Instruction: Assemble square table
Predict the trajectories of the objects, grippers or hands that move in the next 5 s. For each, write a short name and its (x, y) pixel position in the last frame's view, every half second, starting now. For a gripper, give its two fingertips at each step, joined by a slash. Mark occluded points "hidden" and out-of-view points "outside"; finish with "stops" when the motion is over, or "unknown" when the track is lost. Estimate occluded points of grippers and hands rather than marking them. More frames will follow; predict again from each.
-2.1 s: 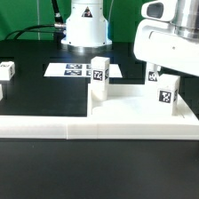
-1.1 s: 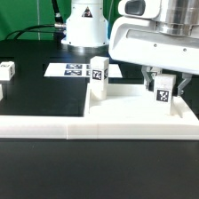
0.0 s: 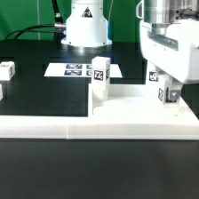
white square tabletop: (136, 103) (135, 103) (134, 103) (134, 103) (134, 103) (134, 103) (134, 103) (131, 101) (132, 101) (135, 103) (136, 103)
white tagged table leg: (169, 96) (168, 96) (167, 96) (166, 96) (166, 96) (166, 96) (166, 96) (161, 96) (163, 96) (167, 96) (168, 96)
white tagged table leg: (101, 77) (101, 76) (101, 76) (101, 76) (101, 76) (101, 76) (101, 76) (101, 74) (101, 73) (101, 75) (100, 76)
gripper: (166, 92)/(172, 97) (172, 93)/(172, 97) (168, 93)/(166, 97) (167, 90)/(169, 99) (155, 89)/(174, 95) (145, 88)/(184, 89) (143, 95)/(181, 95) (151, 95)/(168, 96) (152, 94)/(167, 98) (150, 94)/(165, 99) (144, 92)/(171, 101)

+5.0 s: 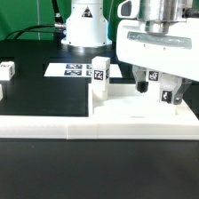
gripper: (144, 92)/(171, 101) (144, 92)/(171, 101) (144, 92)/(171, 101) (139, 86)/(168, 93) (107, 58)/(135, 60) (91, 56)/(121, 57) (86, 57)/(118, 57) (86, 57)/(118, 57) (57, 59)/(90, 58) outside/(24, 60) outside/(20, 60)

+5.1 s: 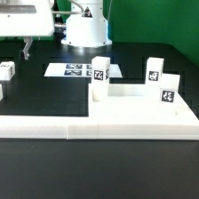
white tagged table leg: (6, 71) (6, 71) (6, 71) (6, 71) (4, 71) (3, 71) (2, 70) (8, 32) (5, 34) (34, 25) (39, 31)
gripper: outside/(20, 60) outside/(12, 71) outside/(17, 66) outside/(10, 68) outside/(13, 67) outside/(6, 67) outside/(6, 66) outside/(13, 29) outside/(11, 28) (27, 16)/(44, 19) (24, 21)/(41, 23)

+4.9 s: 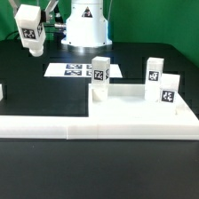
white square tabletop: (136, 103) (136, 103) (136, 103) (136, 103) (136, 103) (136, 103) (136, 103) (135, 103) (133, 103) (130, 103) (124, 103)
white tagged table leg: (168, 96) (168, 96) (168, 96) (168, 96) (168, 96) (168, 96) (168, 96) (168, 96) (165, 96) (162, 97) (156, 96)
white tagged table leg: (100, 76) (100, 76) (100, 76) (100, 76) (100, 76) (100, 76) (100, 76) (100, 76) (98, 76) (97, 76) (91, 76)
white tagged table leg: (154, 77) (154, 77) (154, 77) (154, 77) (154, 77) (154, 77) (154, 77) (154, 77) (152, 77) (150, 77) (144, 77)
white tagged table leg: (31, 30) (70, 35) (88, 43) (92, 52) (96, 63) (102, 74) (105, 81) (104, 87) (101, 87) (98, 87) (95, 88)
gripper: (25, 20)/(42, 22) (40, 27)/(57, 26) (80, 30)/(97, 29) (91, 43)/(108, 44) (91, 52)/(108, 53) (94, 62)/(110, 63) (97, 72)/(114, 73) (96, 77)/(113, 78) (91, 76)/(108, 78) (91, 76)/(108, 78) (88, 79)/(104, 81)

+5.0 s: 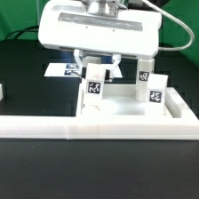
white square tabletop: (124, 103) (126, 103) (126, 103) (126, 103) (126, 103) (126, 103) (126, 103) (125, 103) (126, 103) (129, 103) (131, 103)
white tagged table leg: (156, 96) (159, 95) (159, 95) (159, 95) (159, 95) (159, 95) (159, 95) (159, 95) (160, 96) (162, 96) (164, 97)
white tagged table leg: (91, 76) (91, 76) (91, 76) (91, 76) (91, 76) (91, 76) (91, 76) (91, 76) (91, 76) (94, 77) (97, 77)
white tagged table leg: (144, 77) (144, 76) (144, 76) (144, 76) (144, 76) (144, 76) (144, 76) (144, 76) (145, 76) (148, 77) (151, 77)
white tagged table leg: (95, 88) (98, 90) (98, 90) (98, 90) (98, 90) (98, 90) (98, 90) (92, 89) (94, 90) (98, 90) (102, 91)
gripper: (88, 79)/(104, 81) (90, 80)/(107, 82) (81, 79)/(115, 83) (80, 79)/(117, 83) (77, 71)/(116, 74) (82, 75)/(121, 75) (72, 81)/(111, 82) (83, 81)/(100, 82) (88, 82)/(101, 86) (94, 82)/(98, 88) (102, 82)/(101, 89)

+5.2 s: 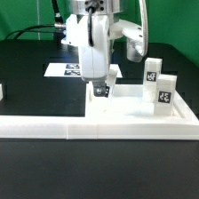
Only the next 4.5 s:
gripper: (102, 81)/(100, 92) (97, 76)/(111, 88) (93, 82)/(124, 91) (97, 85)/(118, 89) (103, 86)/(114, 91) (114, 89)/(113, 94) (113, 89)/(109, 96) (99, 86)/(118, 95) (85, 88)/(120, 92) (94, 89)/(109, 92)

